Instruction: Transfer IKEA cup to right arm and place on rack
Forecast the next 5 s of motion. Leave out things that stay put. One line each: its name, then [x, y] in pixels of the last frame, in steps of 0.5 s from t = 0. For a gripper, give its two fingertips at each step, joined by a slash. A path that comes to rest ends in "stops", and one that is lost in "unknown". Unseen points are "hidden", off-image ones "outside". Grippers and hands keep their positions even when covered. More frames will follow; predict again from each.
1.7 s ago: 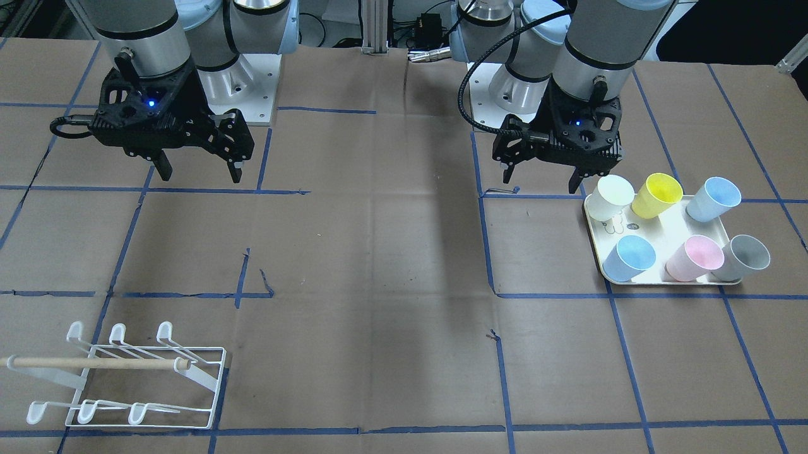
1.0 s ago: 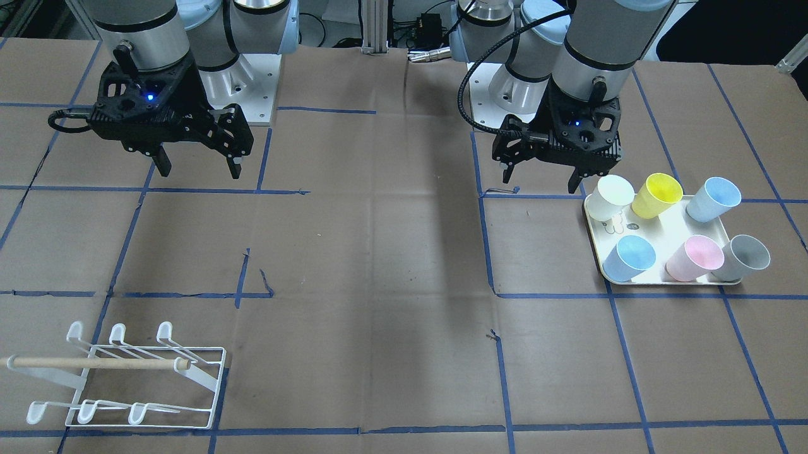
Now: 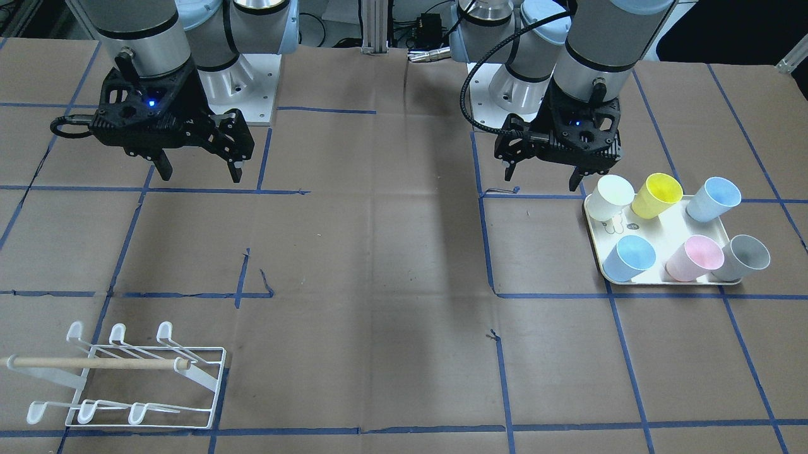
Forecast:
light blue plastic cup: [629, 259] [629, 259] [629, 259] [629, 259] [629, 259] [629, 259] [629, 259] [629, 259] [643, 249] [666, 235] [657, 251]
robot's left gripper: [568, 188]/[510, 179] [591, 186]/[537, 179] [628, 185]/[579, 181] [653, 199]/[604, 197] [649, 220]/[602, 218] [639, 242]/[596, 241] [635, 247]/[594, 246] [626, 249]/[601, 248] [620, 250]/[619, 250] [645, 228]/[644, 228] [670, 217]/[669, 217]
robot's right gripper: [236, 178]/[173, 176] [236, 179]/[173, 177] [236, 178]/[173, 176] [236, 179]/[174, 175] [246, 216]/[188, 211] [260, 221]/[211, 219] [266, 223]/[228, 225] [287, 203]/[271, 219] [312, 192]/[299, 210] [316, 195]/[303, 212] [310, 202]/[309, 211]

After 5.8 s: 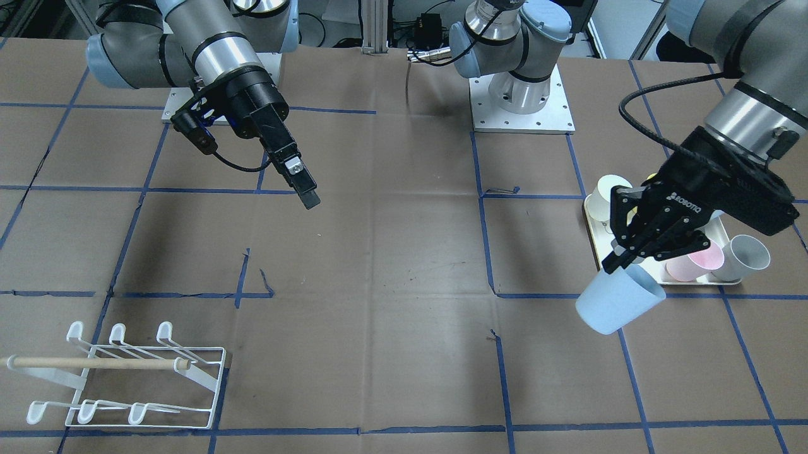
light blue plastic cup: [620, 299] [531, 292] [441, 285] [404, 275] [385, 264] [375, 259] stops
robot's left gripper: [607, 271]/[605, 271] [517, 270]/[516, 269] [445, 254]/[445, 253] [387, 238]/[386, 236] [382, 231]/[381, 229] stops
robot's right gripper: [308, 193]/[313, 205] [307, 198]/[313, 209] [310, 208]/[315, 216] [322, 218]/[325, 223] [327, 217]/[330, 223] [339, 233]/[341, 238] [351, 257]/[352, 258] [357, 269]/[357, 268] [363, 271]/[362, 269] [366, 273]/[365, 271] [370, 274]/[369, 272]

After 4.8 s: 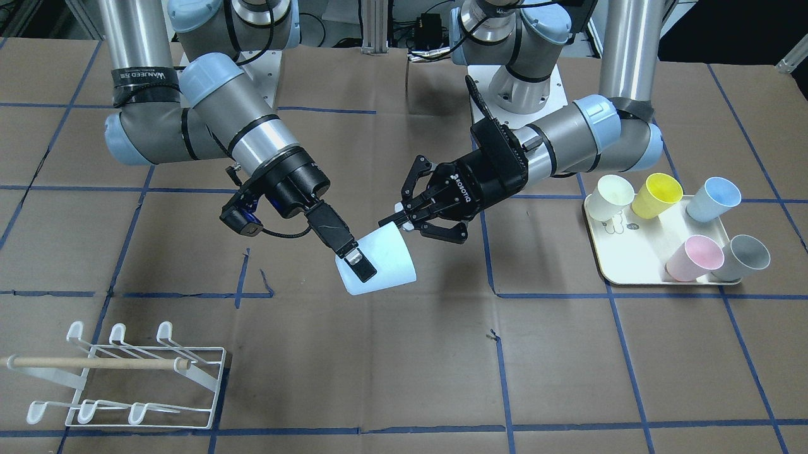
light blue plastic cup: [377, 261] [377, 260] [377, 259] [331, 279] [268, 307] [205, 334] [168, 359] [133, 384] [99, 409] [114, 416] [142, 419]
robot's left gripper: [380, 231]/[380, 229] [390, 245]/[375, 216] [414, 249]/[382, 191] [500, 273]/[459, 217] [560, 306]/[511, 265] [559, 299]/[505, 283] [562, 236]/[503, 231] [584, 183]/[522, 179] [582, 178]/[523, 176] [609, 163]/[556, 161] [648, 151]/[602, 150]
robot's right gripper: [369, 274]/[368, 273] [370, 273]/[369, 272] [370, 274]/[369, 272] [356, 281]/[355, 280] [300, 304]/[290, 312] [219, 330]/[189, 345] [145, 369]/[102, 377] [116, 393]/[62, 400] [114, 420]/[61, 427] [129, 421]/[78, 428] [143, 417]/[79, 425]

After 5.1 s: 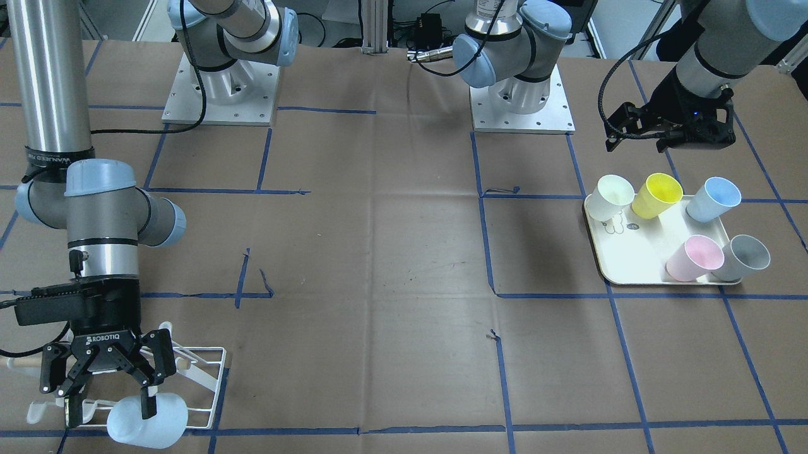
white plastic cup: [610, 198] [610, 198] [610, 198] [610, 198] [610, 198] [633, 197] [663, 196] [693, 194] [707, 234] [677, 280] [637, 326]
robot's left gripper: [653, 149]/[607, 149] [655, 155]/[611, 155] [634, 175]/[593, 176] [621, 191]/[582, 191] [616, 192]/[580, 191] [604, 192]/[597, 192] [619, 195]/[618, 195] [673, 182]/[672, 182] [699, 207]/[698, 207] [674, 283]/[672, 283] [616, 309]/[614, 308]
robot's right gripper: [145, 415]/[77, 424] [145, 413]/[75, 423] [160, 391]/[88, 405] [198, 307]/[148, 331] [267, 256]/[245, 284] [324, 225]/[314, 253] [326, 217]/[321, 247] [326, 221]/[320, 249] [329, 227]/[323, 251] [322, 235]/[319, 255] [295, 242]/[296, 261]

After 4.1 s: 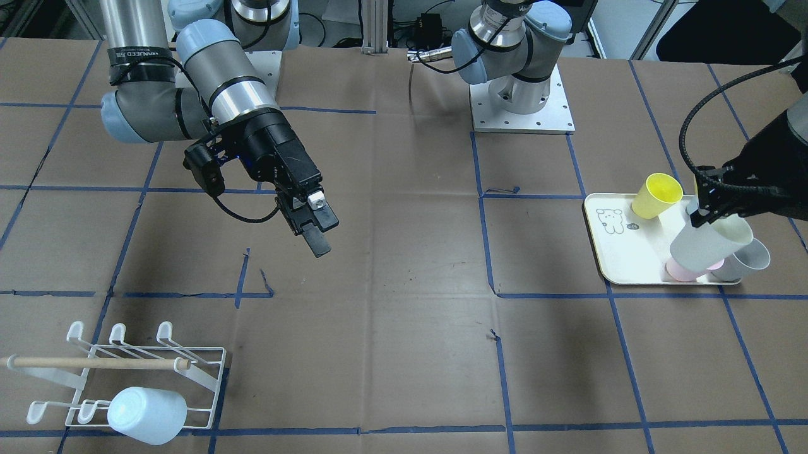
white plastic cup: [710, 242] [669, 288] [629, 335] [550, 335] [457, 319] [382, 306] [380, 302] [378, 298] stops
robot's left gripper: [696, 220]/[694, 220] [668, 294]/[666, 293] [598, 310]/[597, 309] [494, 304]/[492, 302] [418, 293]/[417, 292] [388, 273]/[387, 272] [384, 267]/[383, 265] stops
robot's right gripper: [328, 228]/[323, 252] [319, 236]/[316, 256] [292, 243]/[293, 261] [289, 245]/[291, 262] [288, 246]/[290, 262] [288, 250]/[293, 264] [296, 266]/[309, 271] [329, 272]/[337, 277] [350, 291]/[354, 293] [361, 307]/[364, 306] [368, 314]/[370, 313]

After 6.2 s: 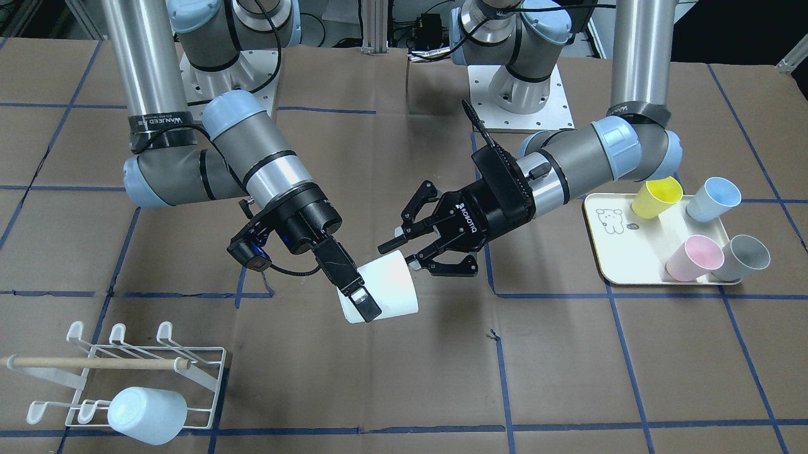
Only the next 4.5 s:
white plastic cup: [379, 288] [365, 292] [351, 296] [337, 300] [255, 325] [159, 353] [49, 380] [23, 390] [18, 404] [15, 415]
robot's left gripper: [386, 267]/[380, 255] [407, 286]/[379, 229] [453, 294]/[418, 234] [523, 315]/[480, 255] [585, 370]/[526, 326] [597, 363]/[535, 342] [586, 284]/[527, 276] [581, 208]/[523, 203] [583, 193]/[522, 189] [582, 198]/[521, 194]
robot's right gripper: [374, 317]/[374, 316] [375, 317]/[375, 316] [372, 319]/[372, 318] [327, 330]/[327, 333] [240, 351]/[230, 362] [145, 375]/[106, 390] [58, 400]/[1, 408] outside [1, 439]/outside [18, 439]/outside

